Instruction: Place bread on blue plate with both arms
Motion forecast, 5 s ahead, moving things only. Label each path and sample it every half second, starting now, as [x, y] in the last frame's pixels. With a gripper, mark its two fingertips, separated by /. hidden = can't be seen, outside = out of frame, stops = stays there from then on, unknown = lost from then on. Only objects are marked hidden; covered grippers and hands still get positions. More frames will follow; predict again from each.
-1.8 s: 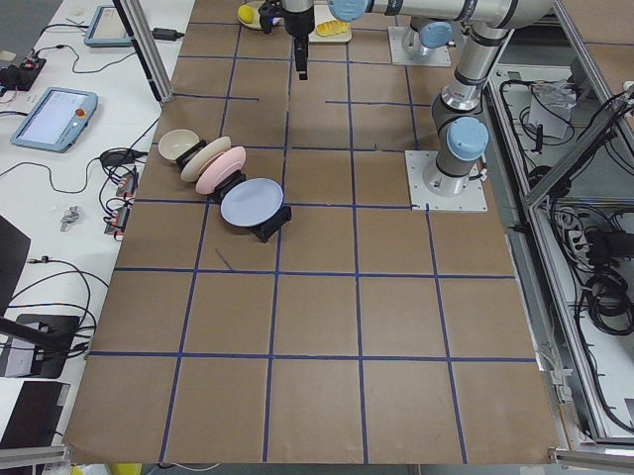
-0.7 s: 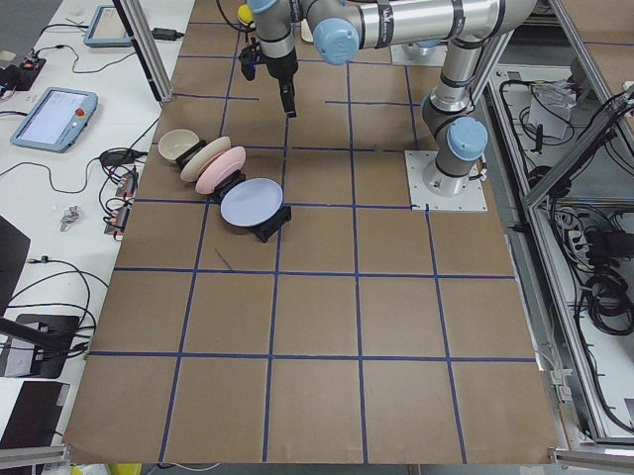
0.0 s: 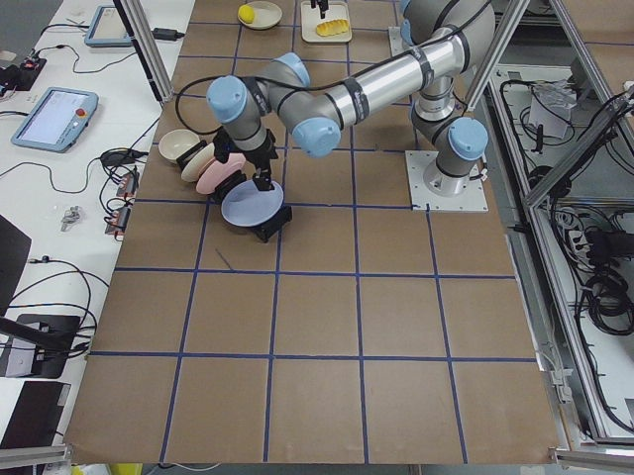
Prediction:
blue plate: [252, 202] [252, 202] [252, 202] [251, 201] [250, 197] [258, 177] [268, 154] [280, 126] [292, 93] [288, 96] [285, 99]
robot's left gripper: [271, 189]/[274, 160] [247, 228]/[253, 200] [241, 233]/[247, 206] [245, 232]/[249, 213] [243, 226]/[244, 219] [241, 220]/[242, 219] [254, 194]/[254, 193] [268, 140]/[268, 139] [278, 111]/[278, 110] [274, 101]/[275, 101] [271, 103]/[272, 102]
robot's right gripper: [324, 20]/[316, 10] [329, 30]/[321, 21] [328, 32]/[321, 22] [327, 33]/[321, 26] [324, 30]/[322, 27] [319, 8]/[318, 6] outside outside outside [320, 3]/[320, 1] [319, 18]/[318, 17]

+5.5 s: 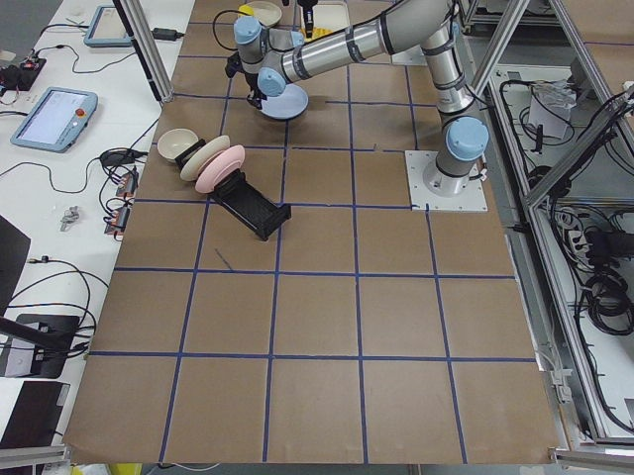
yellow ridged bread: [317, 35] [304, 67] [297, 83] [294, 89] [292, 94] stops
robot's left gripper: [260, 108]/[264, 99] [264, 105]/[271, 85] [280, 90]/[287, 70] [287, 88]/[291, 68] [291, 85]/[294, 65] [293, 83]/[296, 64] [295, 81]/[298, 62] [296, 72]/[299, 53] stops
robot's right gripper: [309, 42]/[308, 41] [294, 68]/[294, 66] [288, 89]/[287, 87] [284, 93]/[284, 92] [282, 96]/[282, 94] [282, 98]/[280, 87] [274, 88]/[271, 74] [265, 51]/[261, 37] [284, 19]/[282, 5] [310, 0]/outside outside

